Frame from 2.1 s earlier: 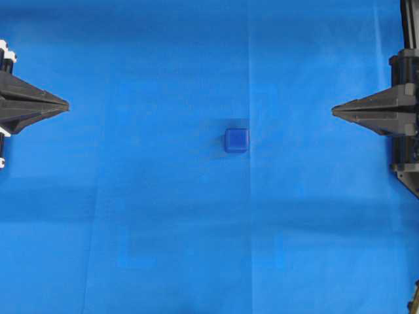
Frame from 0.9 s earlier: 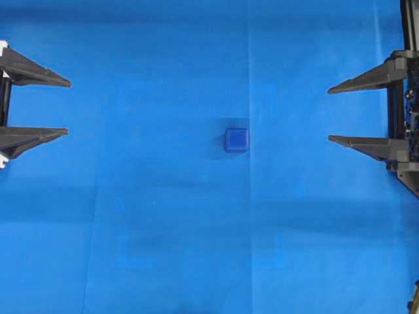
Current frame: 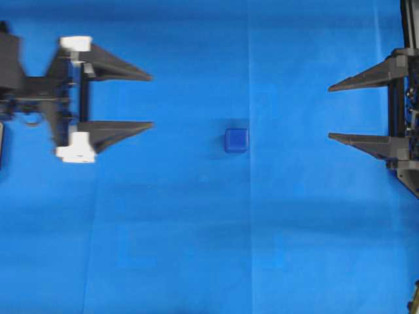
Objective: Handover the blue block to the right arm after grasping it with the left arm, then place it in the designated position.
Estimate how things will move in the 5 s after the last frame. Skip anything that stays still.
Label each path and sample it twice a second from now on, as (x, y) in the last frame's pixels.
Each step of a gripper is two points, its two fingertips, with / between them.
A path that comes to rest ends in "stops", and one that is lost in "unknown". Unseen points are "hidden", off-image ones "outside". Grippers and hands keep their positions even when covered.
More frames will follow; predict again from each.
robot's left gripper: (147, 71)/(146, 130) (238, 53)/(243, 112) (278, 52)/(285, 109) (268, 74)/(276, 127) (261, 95)/(266, 146) (261, 96)/(266, 147) (261, 96)/(266, 147) (261, 98)/(266, 148) (248, 112)/(253, 157) (242, 122)/(247, 163) (238, 127)/(243, 166)
robot's right gripper: (336, 141)/(333, 82) (337, 140)/(333, 81) (337, 139)/(333, 80) (337, 138)/(334, 79) (336, 138)/(334, 79) (336, 138)/(334, 79) (337, 137)/(334, 78) (336, 134)/(334, 75) (335, 132)/(334, 73) (333, 130)/(333, 72) (332, 131)/(332, 73)

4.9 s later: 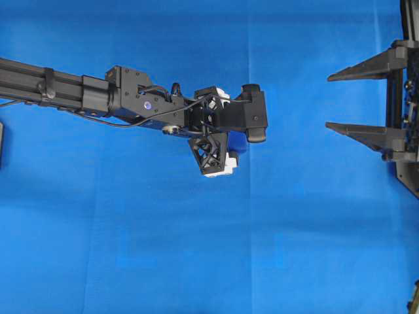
blue block: (237, 141) (237, 141) (237, 141) (237, 135) (240, 127) (245, 118) (244, 111) (244, 111) (244, 111) (226, 112) (195, 113)
robot's left gripper: (238, 126)/(243, 166) (239, 138)/(242, 159) (239, 138)/(242, 159) (241, 135)/(244, 158) (243, 119)/(247, 145) (251, 112)/(254, 139) (250, 105)/(253, 134) (249, 105)/(252, 134) (250, 105)/(253, 134) (242, 105)/(244, 135) (198, 102)/(197, 135)

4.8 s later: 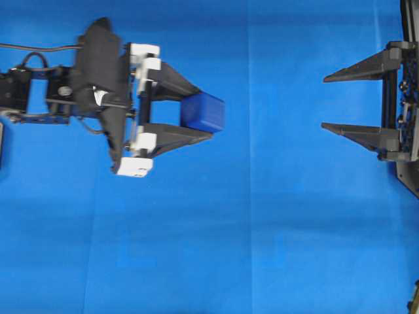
blue block: (202, 113) (184, 113) (184, 113) (184, 114) stops
robot's left gripper: (213, 104)/(213, 135) (195, 102)/(193, 134) (195, 102)/(193, 134) (195, 105)/(193, 137) stops
robot's right gripper: (327, 131)/(327, 74) (328, 130)/(327, 73) (327, 130)/(329, 69) (328, 127)/(337, 73) (329, 132)/(339, 93) (329, 133)/(339, 94) (329, 133)/(339, 95) (329, 133)/(339, 94) (324, 134)/(334, 95) (270, 138)/(268, 99) (209, 147)/(196, 110)

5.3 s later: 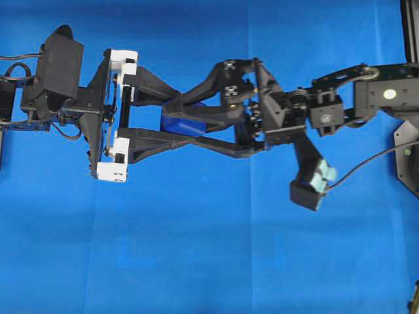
blue block: (183, 116) (183, 117) (185, 114) (188, 113) (190, 112) (218, 109) (265, 103) (281, 106) (284, 112) (288, 110) (289, 110)
robot's left gripper: (194, 106)/(192, 138) (194, 106)/(192, 138) (194, 105)/(192, 137) (195, 106)/(193, 138) (196, 95)/(193, 154) (186, 94)/(182, 153) (175, 93)/(170, 152) stops
robot's right gripper: (184, 149)/(168, 112) (173, 147)/(157, 113) (174, 134)/(164, 112) (175, 132)/(165, 108) (176, 130)/(166, 106) (202, 128)/(195, 108) (263, 125)/(260, 104) (266, 126)/(262, 105) (266, 134)/(263, 103) (269, 128)/(269, 99) (269, 128)/(269, 99)

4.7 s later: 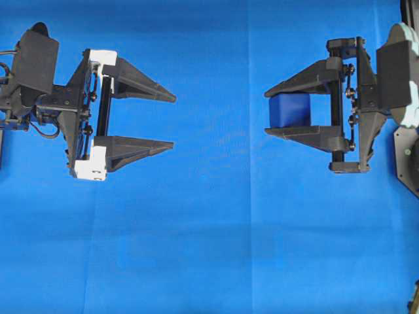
blue block: (289, 110) (289, 110) (290, 109) (293, 110) (309, 118) (316, 121) (306, 126) (286, 136) (257, 146) (240, 150) (237, 151)
robot's right gripper: (269, 128)/(269, 99) (270, 128)/(270, 99) (269, 127)/(270, 99) (271, 124)/(272, 97) (291, 136)/(295, 113) (292, 136)/(297, 113) (290, 138)/(294, 114) (266, 152)/(269, 129) (239, 159)/(241, 139) (223, 163)/(225, 145) (221, 165)/(223, 147)

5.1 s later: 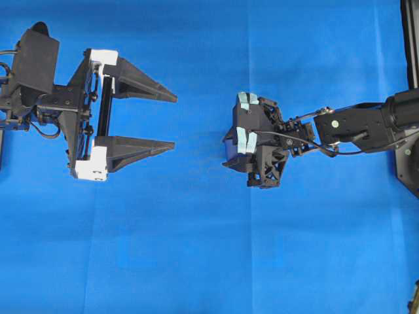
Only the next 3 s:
robot's right gripper: (222, 165)/(223, 147) (221, 174)/(224, 139) (220, 172)/(223, 138) (231, 150)/(237, 112) (259, 130)/(268, 88) (273, 129)/(280, 85) (292, 131)/(292, 83)

